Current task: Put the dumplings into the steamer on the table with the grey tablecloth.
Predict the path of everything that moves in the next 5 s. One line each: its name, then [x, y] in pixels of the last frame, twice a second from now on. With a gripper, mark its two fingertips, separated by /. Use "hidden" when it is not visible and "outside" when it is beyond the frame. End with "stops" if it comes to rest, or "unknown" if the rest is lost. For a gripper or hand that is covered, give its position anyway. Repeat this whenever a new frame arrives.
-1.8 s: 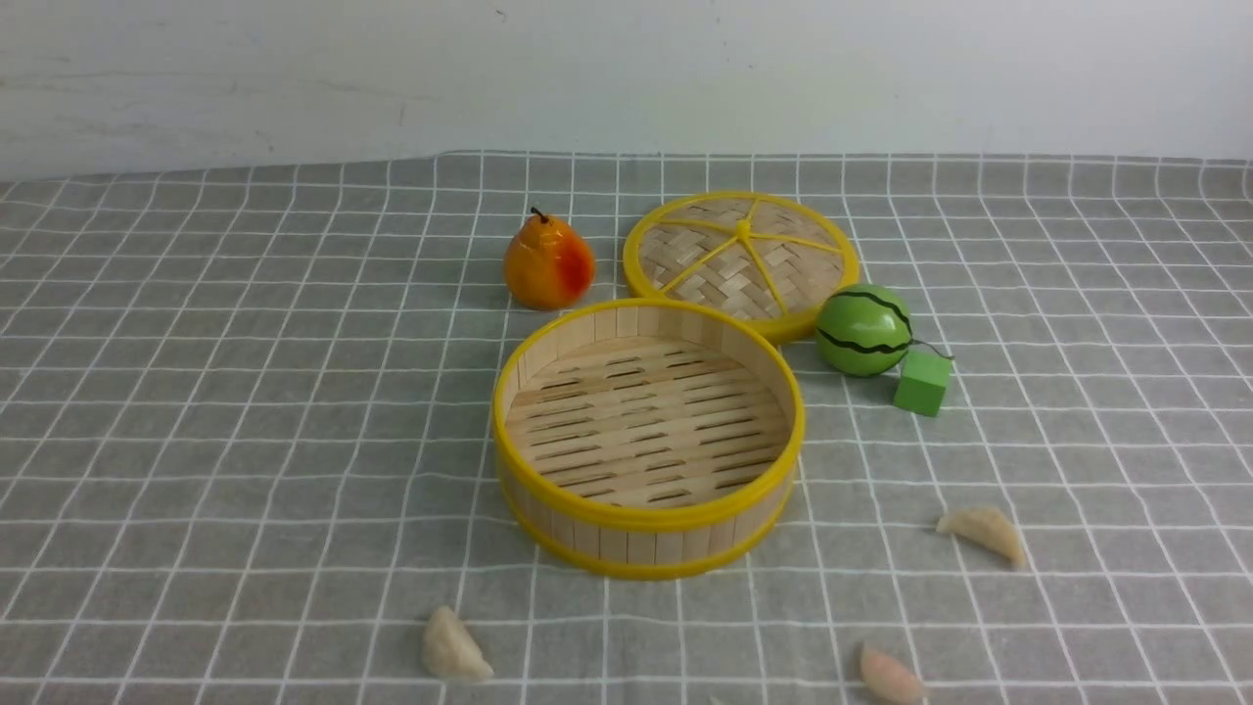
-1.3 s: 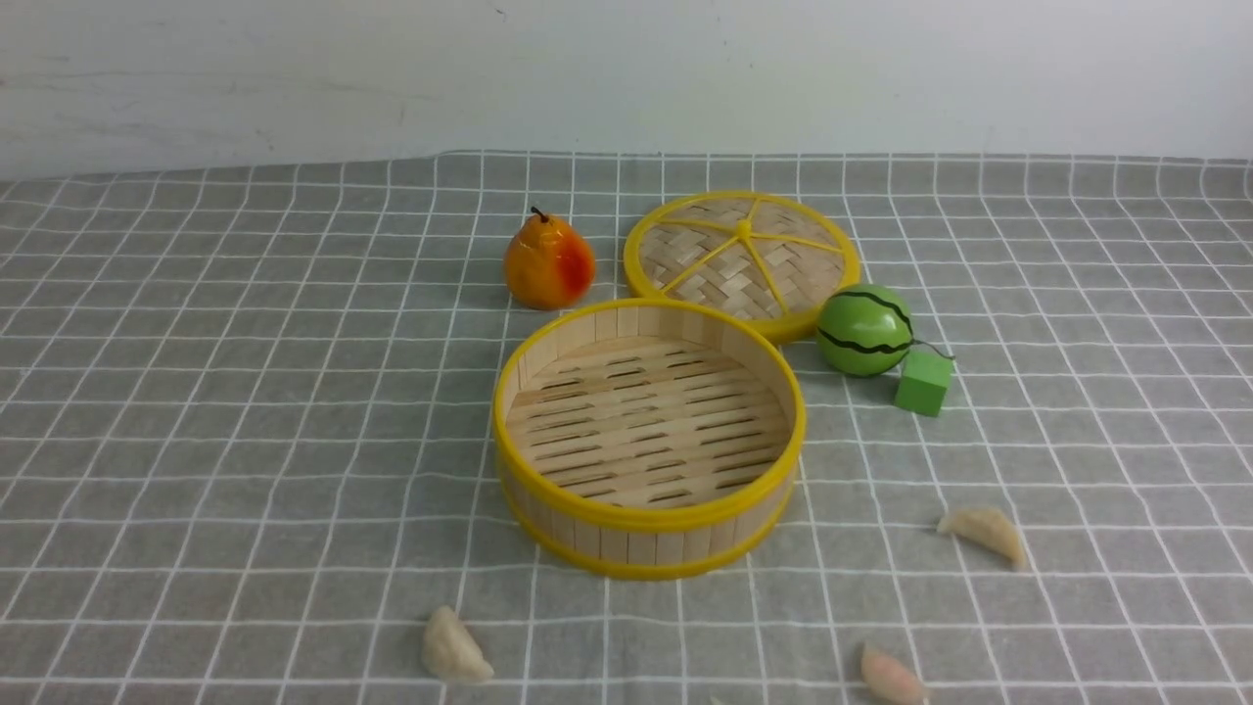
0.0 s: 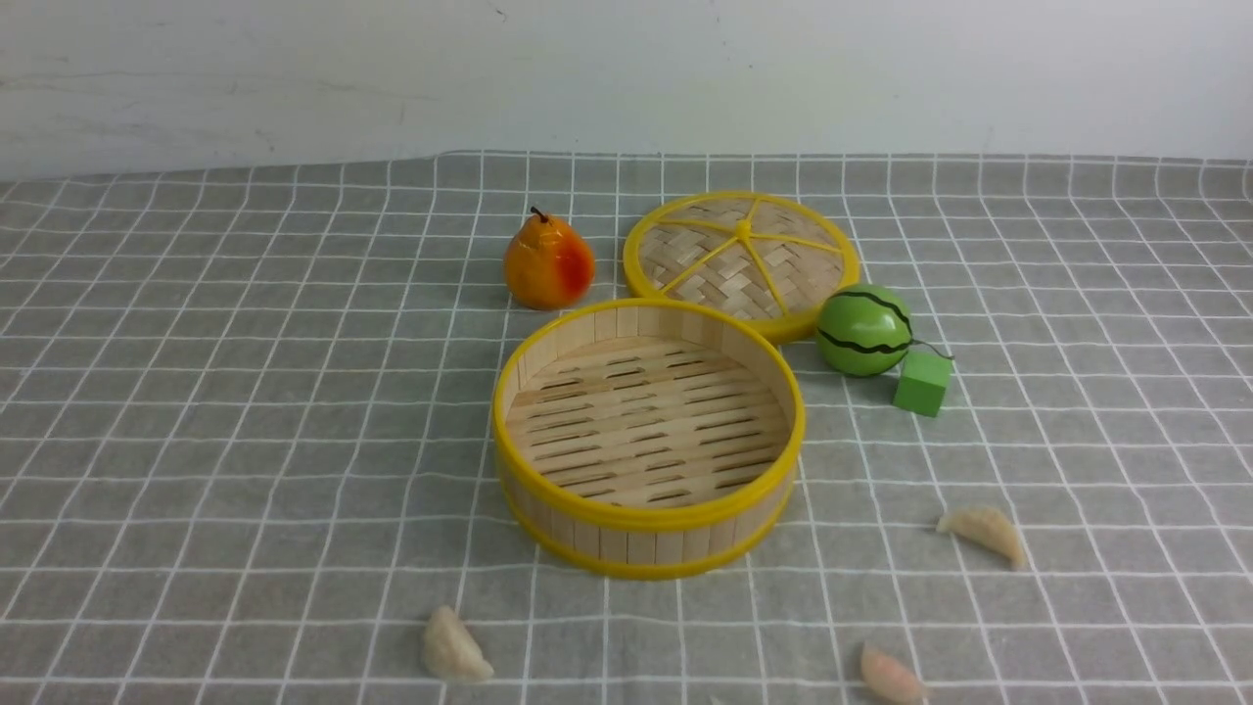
white dumpling: [454, 648] [454, 648] [454, 648] [454, 648] [454, 648] [485, 572] [536, 445] [580, 349] [594, 378] [642, 398] [664, 405]
robot's left gripper: outside outside outside [145, 692]/outside [388, 627]/[493, 619] [431, 649]/[470, 646] [450, 389]/[492, 394] [585, 341]/[618, 346] [581, 375]/[621, 383] [508, 217]/[577, 229] [332, 118]/[367, 121]
robot's right gripper: outside outside outside outside outside outside [1047, 687]/[1051, 683] [1038, 680]/[1044, 674] [1038, 677]/[1046, 669] [978, 672]/[985, 661] outside/[783, 651]

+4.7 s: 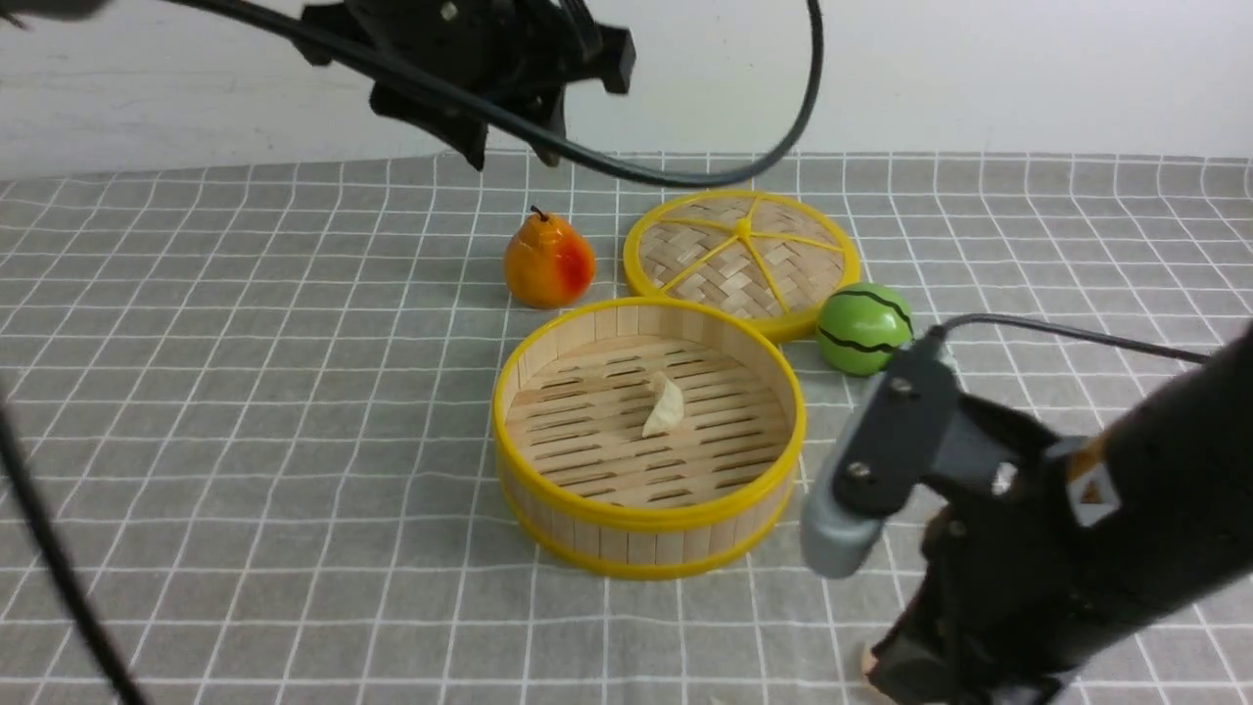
pale green dumpling: hidden hidden hidden [670, 521] [604, 438] stops
pink dumpling: [891, 676] [891, 676] [891, 676] [891, 676] [891, 676] [891, 676] [892, 679] [896, 657] [809, 546] [666, 453] [652, 472]
robot's left gripper: [484, 138]/[552, 144] [183, 299]/[203, 301] outside outside outside outside outside outside stops
robot's right gripper: [893, 684]/[900, 665] outside/[763, 662] outside/[733, 701] [569, 419]/[600, 395] [574, 410]/[608, 397] [649, 414]/[720, 370] [884, 666]/[936, 613] [860, 689]/[900, 655] [772, 476]/[797, 459] [634, 472]/[660, 459] [691, 416]/[767, 362]

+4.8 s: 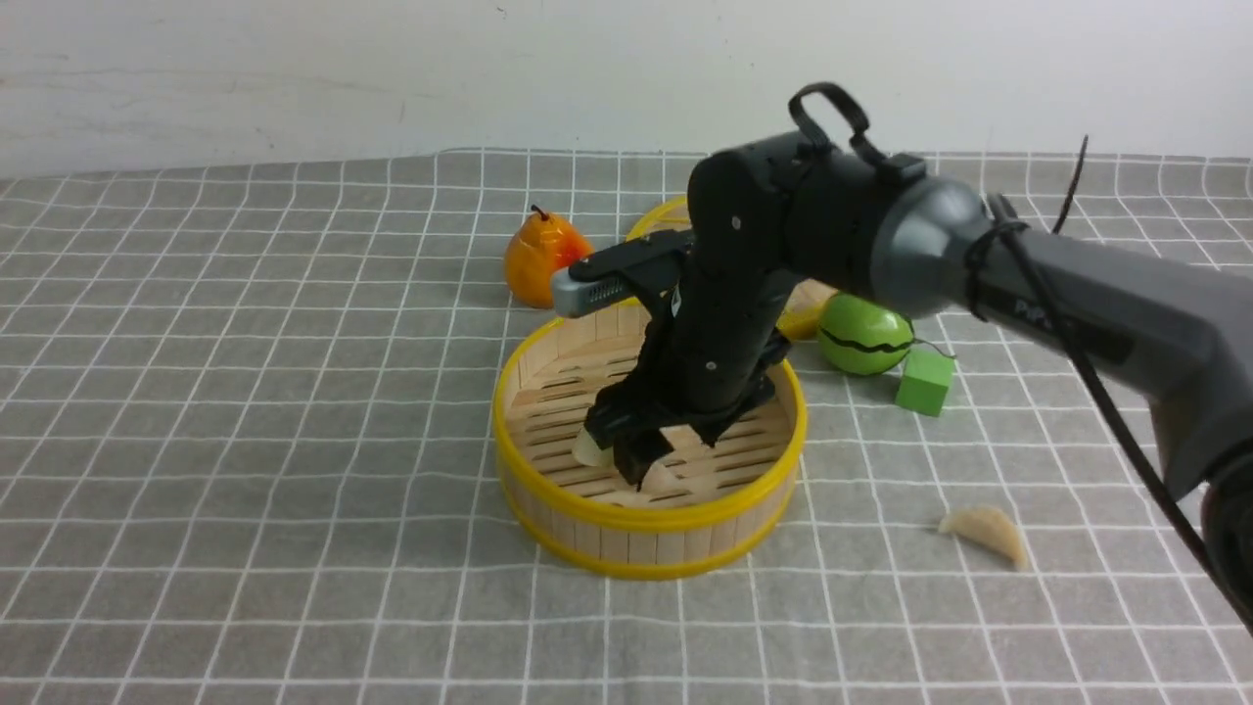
beige dumpling: [985, 533] [985, 533] [970, 499] [955, 466] [769, 438] [726, 440] [718, 437] stops
robot's right gripper: [628, 470]/[696, 436] [910, 459]/[977, 422] [956, 548]/[1008, 518] [942, 474]/[966, 462] [721, 417]/[746, 406] [706, 446]/[764, 421] [782, 322]/[783, 322] [954, 379]/[954, 378] [988, 420]/[990, 418] [1155, 458]/[1155, 458] outside

